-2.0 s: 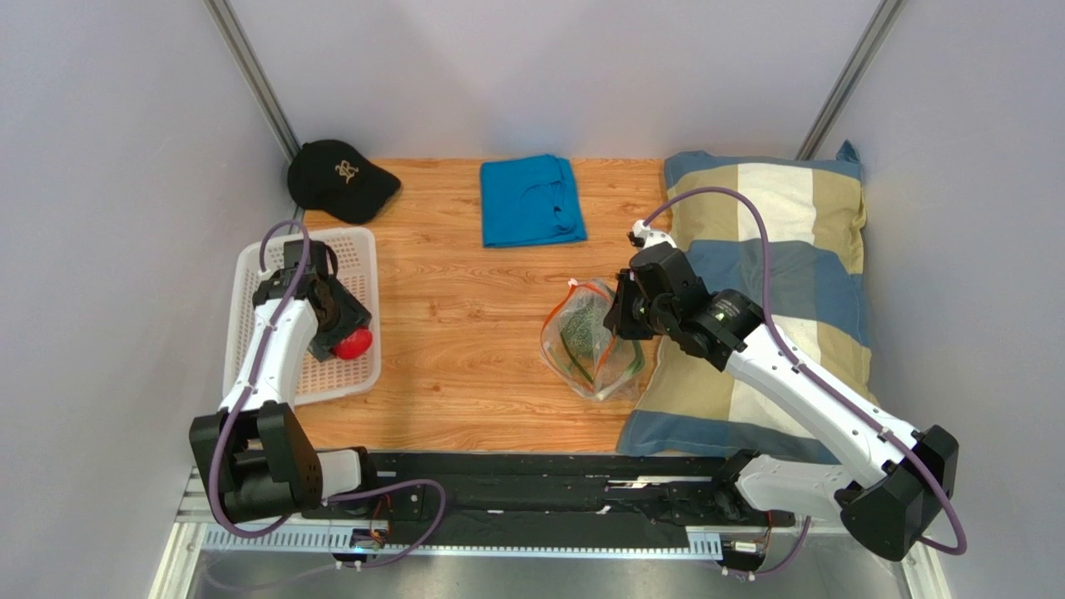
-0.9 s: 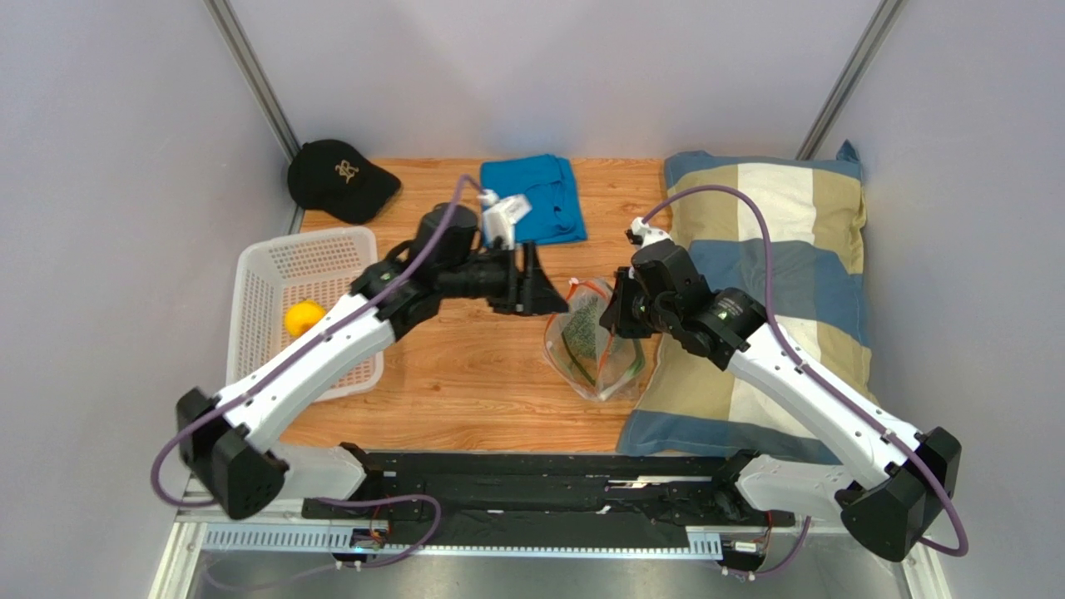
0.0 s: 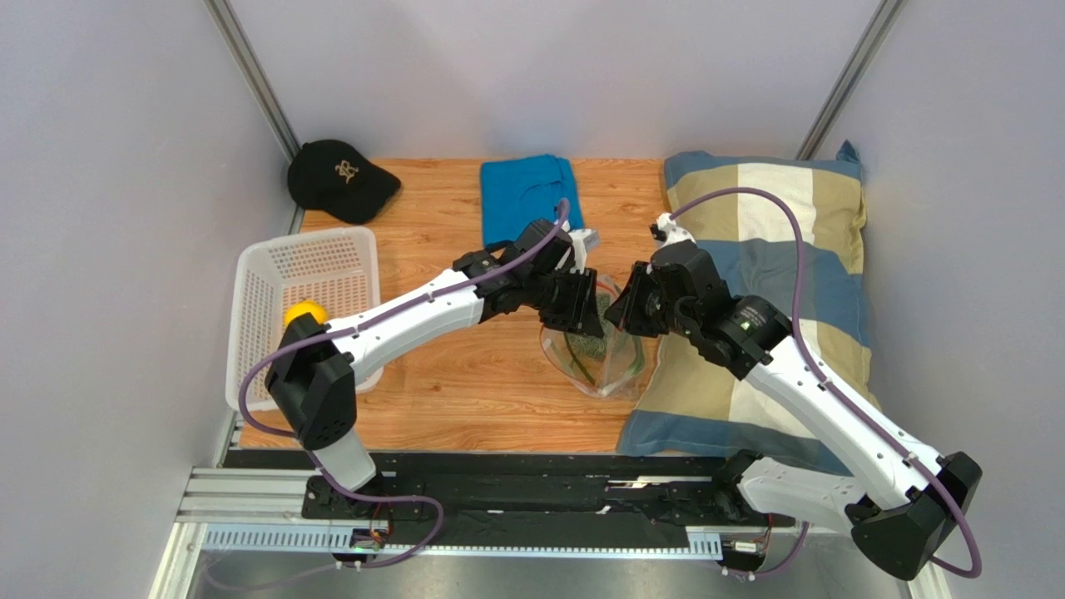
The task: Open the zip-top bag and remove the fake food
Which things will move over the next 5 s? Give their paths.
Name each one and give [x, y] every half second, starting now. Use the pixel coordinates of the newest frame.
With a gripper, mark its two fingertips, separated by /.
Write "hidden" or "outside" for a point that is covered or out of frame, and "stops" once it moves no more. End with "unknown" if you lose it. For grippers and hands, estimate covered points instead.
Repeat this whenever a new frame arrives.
clear zip-top bag with orange seal: [596, 339] [591, 344] [594, 343] [584, 341] [536, 336] [539, 347] [563, 341] stops
green netted fake melon: [592, 338] [589, 339] [592, 338] [578, 338] [512, 343] [519, 357] [557, 339] [561, 338] [572, 338] [573, 341] [578, 346]
fake green onion: [594, 359] [594, 364] [594, 361] [583, 358] [532, 346] [537, 359] [550, 356] [549, 359] [553, 364] [554, 363] [548, 346]
robot's left gripper: [592, 333]/[602, 335] [564, 352]/[585, 356] [543, 307]/[571, 314] [549, 344]/[549, 344] [548, 294]/[548, 294] [553, 329]/[553, 329] [558, 313]/[558, 313] [549, 300]/[555, 301] [517, 322]/[550, 326] [529, 346]/[529, 346] [529, 313]/[529, 313]
robot's right gripper: [608, 313]/[608, 314] [602, 330]/[603, 330] [601, 325]/[601, 325] [600, 324]/[600, 324] [587, 316]/[587, 316] [592, 357]/[600, 357] [581, 299]/[616, 291] [597, 302]/[598, 302] [601, 321]/[601, 321] [595, 315]/[609, 326] [591, 289]/[630, 279]

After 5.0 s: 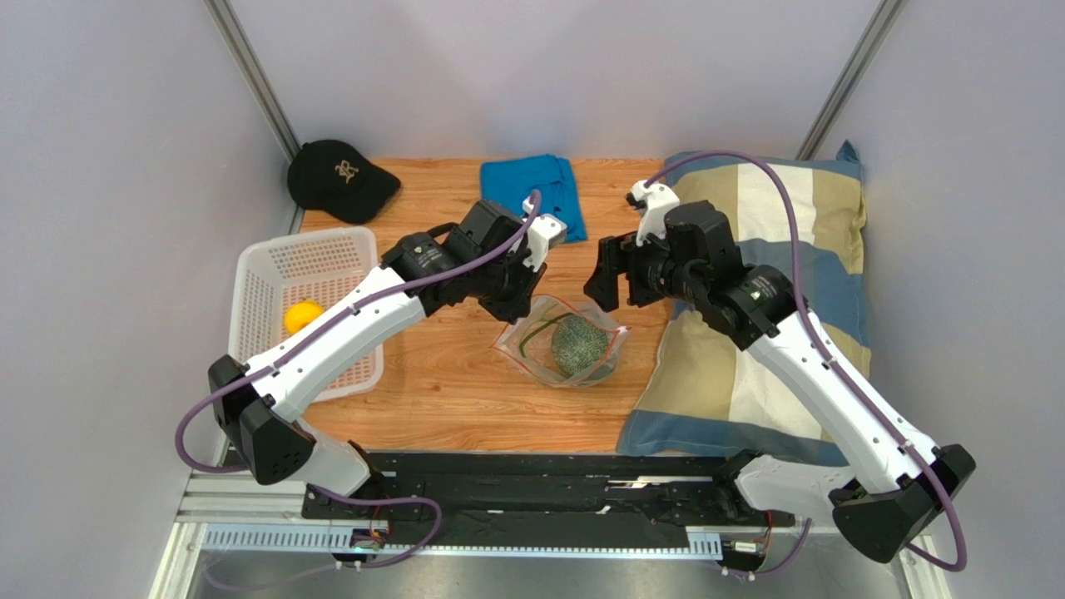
clear zip-top bag with orange seal: [564, 343] [559, 341] [539, 332] [564, 319] [568, 317] [561, 320] [558, 323] [556, 330] stops
green netted fake melon: [579, 346] [574, 349] [551, 337] [568, 336] [571, 344] [573, 343] [571, 344] [566, 350] stops
fake green onion: [548, 344] [543, 344] [529, 344] [547, 323] [557, 324] [548, 331] [546, 331] [543, 331] [543, 335] stops
robot's left gripper: [529, 312]/[529, 312] [528, 307]/[528, 307] [538, 292]/[538, 292] [561, 274]/[566, 277] [535, 309]/[546, 311] [553, 290]/[553, 290] [529, 293]/[530, 293] [511, 288]/[526, 287] [532, 277]/[539, 277] [546, 284]/[546, 284] [552, 301]/[557, 301]
robot's right gripper: [586, 289]/[624, 275] [556, 316]/[582, 294] [558, 300]/[561, 299] [594, 294]/[594, 294] [570, 309]/[570, 309] [555, 305]/[555, 305] [551, 306]/[551, 306] [544, 306]/[544, 307] [550, 306]/[550, 306] stops

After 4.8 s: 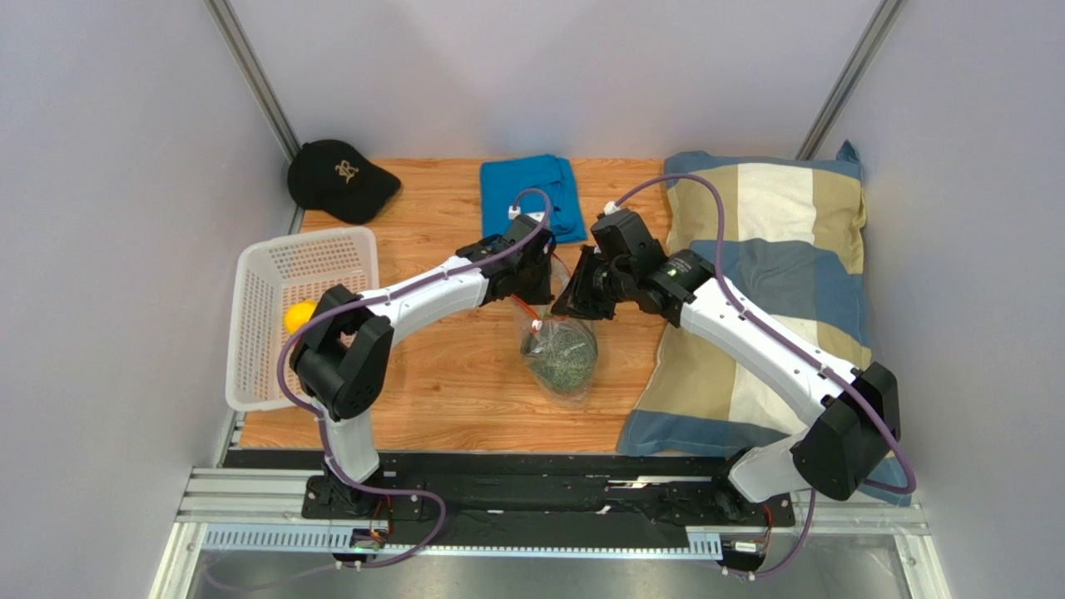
clear zip-top bag with orange seal: [559, 336] [556, 337] [553, 338] [548, 338] [555, 339] [571, 342] [575, 341] [578, 339] [579, 338] [584, 336] [588, 339]
green netted fake melon: [564, 358] [558, 356] [553, 354] [548, 357] [556, 360] [575, 361] [578, 357] [581, 353] [581, 350] [589, 355] [595, 363]
fake green onion: [546, 343] [546, 342] [545, 341] [541, 342] [548, 345] [565, 347] [568, 345] [571, 342] [571, 340] [576, 344] [581, 351]
robot's left gripper: [548, 299]/[548, 299] [559, 300]/[561, 300] [546, 298]/[546, 298] [530, 299]/[530, 299] [539, 302]/[539, 302] [530, 311]/[533, 312] [542, 306]/[555, 312] [552, 295]/[563, 299] [568, 289]/[574, 290] [574, 295]/[574, 295] [569, 312]/[569, 312]
robot's right gripper: [554, 309]/[554, 310] [551, 312]/[551, 313] [558, 308]/[558, 308] [558, 309]/[558, 309] [572, 306]/[572, 306] [589, 304]/[589, 304] [588, 304]/[589, 304] [587, 304]/[587, 304] [586, 305]/[586, 305] [591, 302]/[592, 302] [591, 292]/[591, 292]

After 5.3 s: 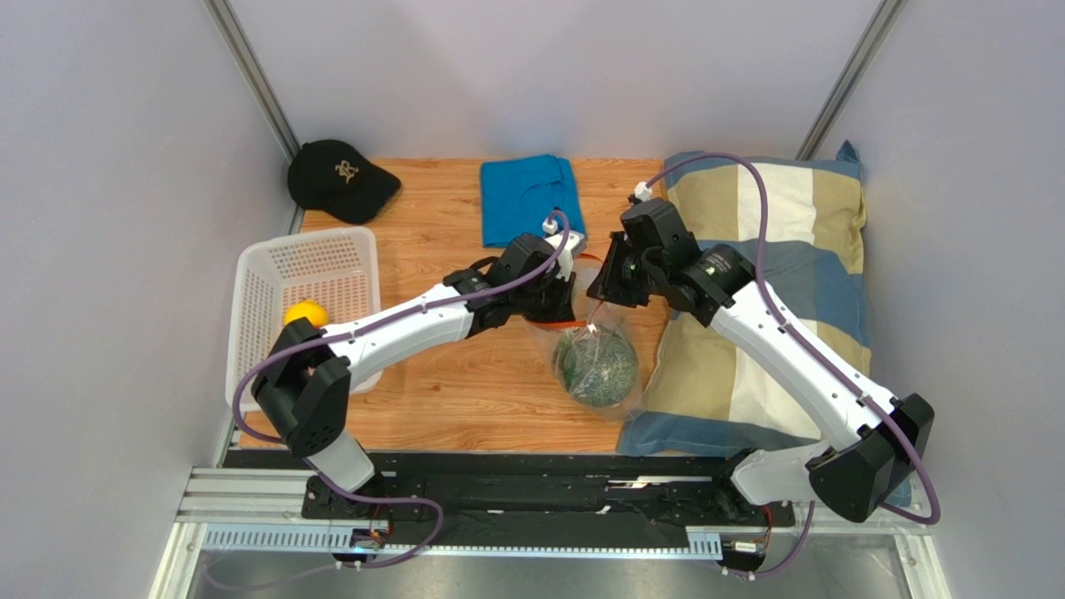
clear zip-top bag with orange seal: [591, 343] [584, 341] [581, 339] [585, 340] [590, 339] [593, 336] [592, 331] [585, 324] [580, 321] [568, 330] [556, 350]
green netted fake melon: [597, 368] [593, 371] [589, 369] [591, 370] [597, 370] [599, 367] [601, 361] [597, 349] [584, 342] [576, 353] [564, 379]
fake green onion: [582, 354] [574, 333] [508, 253] [400, 232] [343, 268] [338, 299] [340, 321] stops
robot's left gripper: [573, 320]/[573, 320] [576, 275]/[576, 275] [527, 205]/[527, 205] [333, 168]/[333, 168] [300, 241]/[300, 241] [307, 301]/[332, 279] [366, 264]/[395, 247] [550, 262]/[557, 263] [568, 293]/[574, 294] [563, 299]/[569, 299] [553, 336]/[566, 337]
robot's right gripper: [591, 291]/[592, 291] [597, 304]/[597, 304] [604, 313]/[605, 313] [608, 314]/[608, 314] [613, 313]/[614, 313] [617, 305]/[617, 305] [614, 304]/[614, 304] [594, 291]/[594, 291] [582, 292]/[582, 292] [563, 300]/[563, 300] [550, 309]/[551, 309]

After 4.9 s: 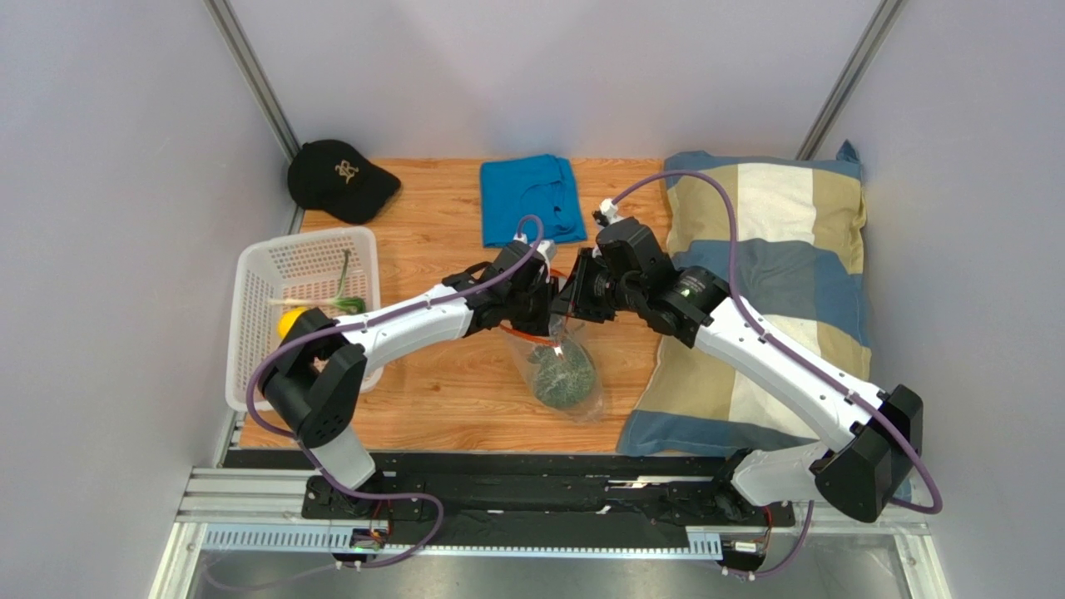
clear zip-top bag with orange seal: [556, 349] [558, 355] [567, 360] [575, 364] [577, 362] [581, 347] [584, 334] stops
green netted fake melon: [564, 378] [564, 384] [568, 388] [575, 388] [577, 388] [590, 372] [589, 356] stops
robot's left gripper: [556, 333]/[566, 333] [558, 346]/[577, 347] [579, 349]/[600, 353] [591, 344]/[607, 348] [598, 336]/[598, 336] [594, 319]/[594, 319] [584, 325]/[584, 325] [581, 316]/[587, 317] [577, 320]/[577, 320] [574, 320]/[574, 320] [568, 313]/[588, 317]
robot's right gripper: [550, 307]/[551, 307] [538, 311]/[539, 311] [566, 311]/[566, 311] [576, 321]/[576, 321] [581, 321]/[581, 321] [572, 296]/[600, 301] [590, 286]/[624, 294] [584, 280]/[612, 286] [584, 261]/[618, 269] [567, 278]/[596, 284] [579, 289]/[579, 289]

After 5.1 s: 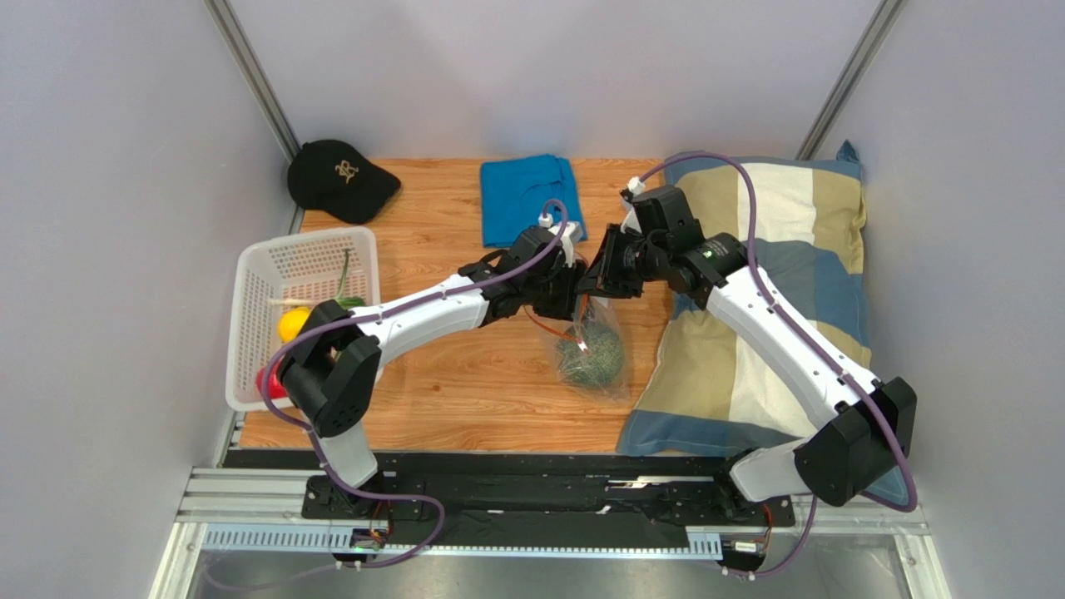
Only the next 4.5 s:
clear zip-top bag with orange seal: [586, 334] [587, 336] [587, 337] [583, 330] [569, 320] [559, 318] [556, 317] [558, 313] [582, 299] [615, 283]
green netted fake melon: [591, 356] [591, 353] [591, 350] [586, 348] [566, 345] [553, 326] [540, 280] [462, 241] [360, 279] [338, 321]
robot's left gripper: [573, 310]/[594, 314] [576, 300]/[599, 302] [589, 282]/[602, 282] [600, 287]/[600, 287] [582, 282]/[582, 282] [579, 261]/[579, 261] [560, 194]/[560, 194] [454, 128]/[454, 128] [321, 225]/[321, 225] [315, 260]/[317, 259]
robot's right gripper: [577, 288]/[577, 288] [572, 290]/[573, 290] [573, 292]/[573, 292] [579, 295]/[579, 295] [597, 286]/[597, 287] [593, 286]/[594, 286] [590, 294]/[591, 294] [600, 303]/[600, 303] [612, 287]/[613, 287] [623, 264]/[624, 264]

